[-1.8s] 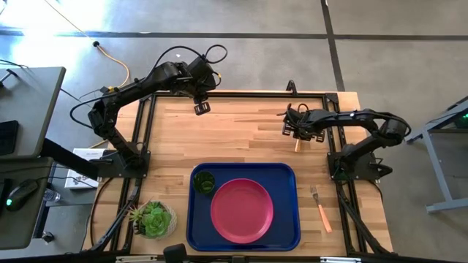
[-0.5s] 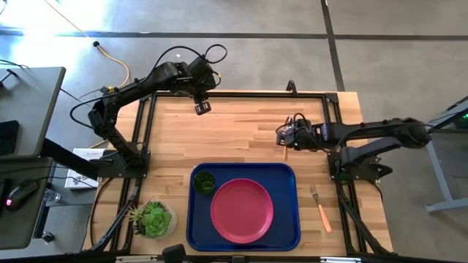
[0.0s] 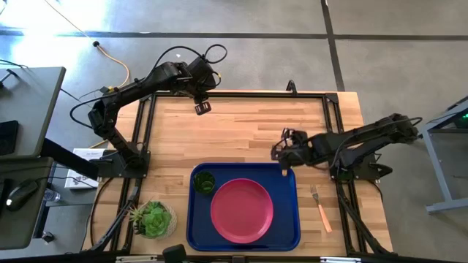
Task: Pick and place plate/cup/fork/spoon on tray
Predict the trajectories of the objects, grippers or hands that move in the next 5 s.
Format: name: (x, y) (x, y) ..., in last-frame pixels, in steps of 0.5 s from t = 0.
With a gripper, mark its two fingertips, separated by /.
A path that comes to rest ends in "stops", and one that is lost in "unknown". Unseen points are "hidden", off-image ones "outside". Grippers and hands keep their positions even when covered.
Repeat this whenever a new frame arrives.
spoon with yellow handle: (285, 151) (282, 173) (280, 191) (278, 201) (277, 207) (275, 207) (276, 206) (278, 207) (278, 209) stops
robot's right gripper: (283, 155)/(284, 155) (283, 179)/(284, 179) (279, 196)/(280, 196) (279, 207)/(280, 207) (275, 212)/(276, 212) (276, 211)/(277, 212) (277, 209)/(278, 209) (280, 210)/(281, 210) (279, 214)/(280, 214) (278, 215)/(279, 216) (277, 217)/(279, 217)

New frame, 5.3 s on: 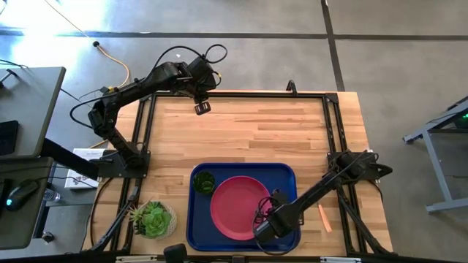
robot's left gripper: (206, 93)/(207, 96) (206, 93)/(207, 96) (206, 93)/(207, 96) (206, 93)/(207, 96) (206, 93)/(207, 96) (206, 93)/(207, 96) (206, 93)/(207, 96) (206, 93)/(207, 96) (206, 103)/(207, 106) (208, 115)/(209, 117) (210, 118)/(211, 121)
robot's right gripper: (276, 217)/(278, 217) (275, 217)/(277, 217) (275, 218)/(278, 218) (274, 218)/(277, 218) (274, 218)/(278, 218) (275, 217)/(279, 217) (278, 214)/(282, 214) (276, 197)/(280, 196) (295, 184)/(300, 183) (314, 194)/(318, 193) (319, 205)/(324, 204)

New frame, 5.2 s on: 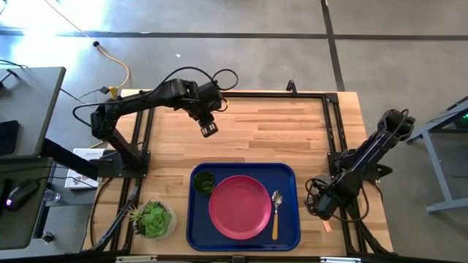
fork with peach handle: (321, 209) (321, 209) (321, 209) (314, 208) (305, 206) (295, 205) (288, 211) stops
robot's right gripper: (319, 205)/(325, 203) (317, 207)/(323, 204) (316, 210)/(321, 208) (317, 209)/(318, 209) (309, 208)/(309, 208) (294, 202)/(295, 202) (288, 210)/(288, 210) stops

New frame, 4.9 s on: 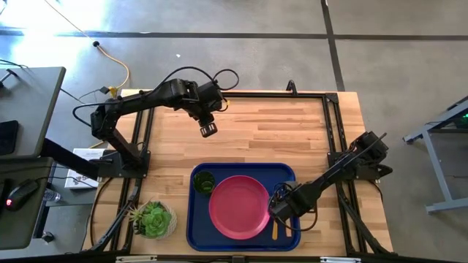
robot's left gripper: (210, 117)/(212, 120) (210, 117)/(212, 120) (210, 117)/(212, 120) (211, 118)/(212, 121) (208, 122)/(208, 125) (196, 126)/(196, 129) (185, 135)/(185, 139) (185, 142)/(185, 145) (183, 147)/(183, 150) (184, 148)/(184, 150) (184, 144)/(184, 146)
robot's right gripper: (286, 209)/(288, 210) (285, 209)/(287, 209) (284, 211)/(287, 211) (284, 207)/(287, 208) (274, 186)/(276, 186) (272, 161)/(274, 160) (266, 140)/(267, 138) (265, 126)/(266, 124) (267, 117)/(269, 116) (303, 104)/(305, 102) (326, 113)/(326, 111)

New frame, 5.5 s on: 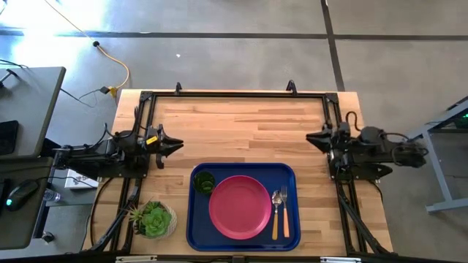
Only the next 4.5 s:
robot's right gripper: (307, 138)/(307, 136) (298, 149)/(298, 147) (296, 156)/(295, 154) stops

